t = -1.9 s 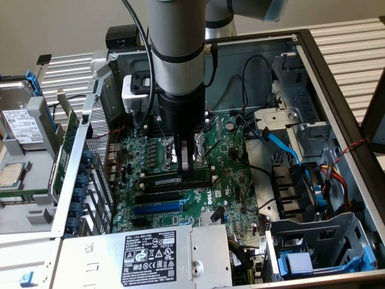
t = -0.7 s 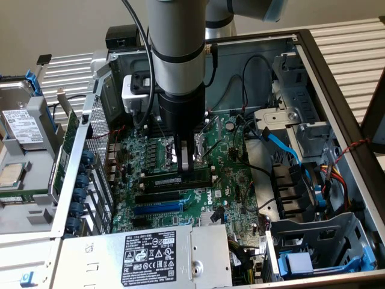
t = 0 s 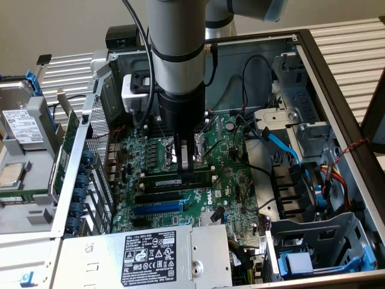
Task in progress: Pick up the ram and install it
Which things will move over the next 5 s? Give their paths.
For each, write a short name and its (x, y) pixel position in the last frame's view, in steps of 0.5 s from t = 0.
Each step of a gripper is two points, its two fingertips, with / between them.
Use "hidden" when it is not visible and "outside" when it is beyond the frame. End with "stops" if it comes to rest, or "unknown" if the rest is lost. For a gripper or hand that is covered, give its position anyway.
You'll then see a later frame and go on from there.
black robot gripper: (187, 183)/(186, 172) (187, 180)/(186, 169) (186, 177)/(185, 166) (186, 176)/(185, 165) (186, 176)/(184, 165) (185, 175)/(184, 164) (183, 174)/(182, 165) (181, 173)/(180, 167) (179, 172)/(179, 169) stops

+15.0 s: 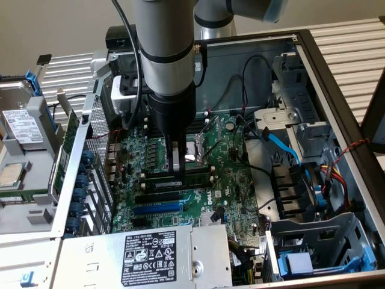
black robot gripper: (179, 178)/(179, 175) (179, 175)/(179, 172) (179, 173)/(178, 170) (179, 171)/(178, 168) stops

